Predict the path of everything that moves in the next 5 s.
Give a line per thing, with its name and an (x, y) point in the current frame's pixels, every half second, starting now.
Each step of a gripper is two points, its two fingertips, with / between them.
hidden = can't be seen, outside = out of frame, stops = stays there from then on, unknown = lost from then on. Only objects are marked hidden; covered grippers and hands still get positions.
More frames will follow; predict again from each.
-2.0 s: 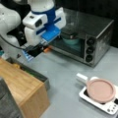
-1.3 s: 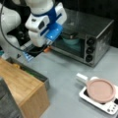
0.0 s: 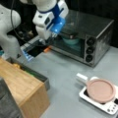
glass oven door: (65, 43) (65, 43) (65, 43) (65, 43) (65, 43) (62, 45) (59, 47) (57, 52) (56, 56) (56, 61) (56, 62)
gripper: (54, 38)/(62, 27) (59, 31)/(68, 22) (62, 27)/(70, 18) (62, 29)/(70, 20) (63, 32)/(71, 23) (61, 36)/(68, 25) (53, 46)/(59, 35) (47, 53)/(53, 41) (46, 54)/(53, 42) (43, 54)/(50, 42) (44, 54)/(51, 41)

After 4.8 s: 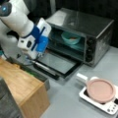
gripper: (43, 54)/(50, 42) (47, 52)/(52, 40) (48, 54)/(51, 41) (51, 56)/(52, 43) (54, 56)/(50, 44) (57, 51)/(50, 41) (62, 49)/(53, 40) (67, 48)/(58, 39) (68, 49)/(59, 40) (69, 50)/(61, 41) (70, 49)/(62, 41)

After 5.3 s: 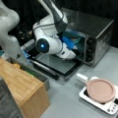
metal oven tray: (70, 42) (69, 44) (68, 45) (66, 47) (65, 48) stops
teal bowl: (71, 38) (70, 39) (69, 40) (66, 42) (65, 42) stops
orange carrot: (73, 39) (72, 40) (71, 42) (68, 44) (67, 45) stops
gripper: (70, 49)/(62, 41) (66, 47)/(63, 44) (63, 49)/(61, 46) (61, 52)/(59, 49) (61, 54)/(58, 49) (62, 58)/(55, 48) (60, 59)/(54, 49) (58, 58)/(53, 47) (59, 55)/(55, 43) (59, 52)/(55, 40) (59, 54)/(59, 41)

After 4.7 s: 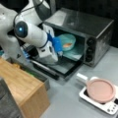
teal bowl: (65, 42) (65, 42) (65, 42) (65, 42) (65, 42) (65, 42) (65, 43) (64, 44) (62, 45) (60, 47) (62, 48)
orange carrot: (67, 45) (67, 45) (67, 45) (67, 45) (67, 45) (67, 45) (67, 46) (66, 47) (64, 48) (62, 50) (62, 50)
gripper: (58, 54)/(56, 41) (60, 53)/(61, 41) (61, 53)/(62, 41) (62, 55)/(64, 43) (63, 56)/(64, 44) (63, 55)/(64, 45) (63, 51)/(63, 50) (63, 51)/(63, 51) (60, 52)/(61, 51) (57, 55)/(57, 54) (56, 55)/(57, 55)

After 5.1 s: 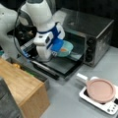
teal bowl: (63, 48) (63, 45) (65, 44) (68, 48) (72, 56) (71, 70) (72, 81) (73, 97) (76, 107) (78, 111) (78, 114)
orange carrot: (62, 50) (63, 47) (64, 46) (67, 50) (70, 59) (70, 74) (71, 85) (73, 102) (77, 112) (80, 116) (82, 116)
gripper: (57, 54)/(57, 54) (56, 50)/(57, 50) (56, 49)/(57, 48) (57, 52)/(58, 52) (61, 60)/(61, 60) (59, 75)/(59, 74) (59, 88)/(60, 88) (59, 105)/(60, 105) outside outside outside

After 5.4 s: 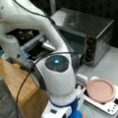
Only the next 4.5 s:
teal bowl: (78, 115) (79, 115) (79, 115) (76, 116) (75, 116) stops
orange carrot: (83, 116) (85, 116) (86, 116) hidden hidden hidden hidden hidden (79, 116) (79, 116)
gripper: outside outside outside outside outside outside outside/(78, 115) (67, 116)/(80, 99) (71, 92)/(84, 78) (70, 80)/(81, 68)

